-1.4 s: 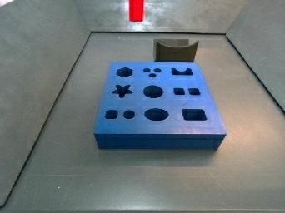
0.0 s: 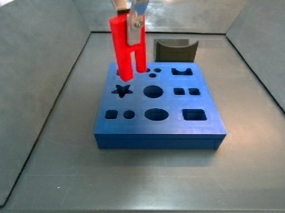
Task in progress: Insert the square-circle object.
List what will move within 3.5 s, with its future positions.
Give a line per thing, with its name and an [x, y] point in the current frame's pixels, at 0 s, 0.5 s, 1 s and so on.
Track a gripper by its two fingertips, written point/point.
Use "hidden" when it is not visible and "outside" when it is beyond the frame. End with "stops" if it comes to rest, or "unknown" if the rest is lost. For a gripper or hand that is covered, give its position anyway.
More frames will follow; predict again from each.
red square-circle peg: [128, 46] [122, 58] [117, 71] [113, 84] [113, 92] [116, 95] [118, 97] hidden
white robot gripper: [134, 44]/[126, 39] [124, 58]/[121, 51] [115, 72]/[115, 64] [109, 86]/[111, 78] [110, 94]/[111, 86] [114, 98]/[115, 90] [118, 108]/[118, 99] [120, 123]/[120, 114]

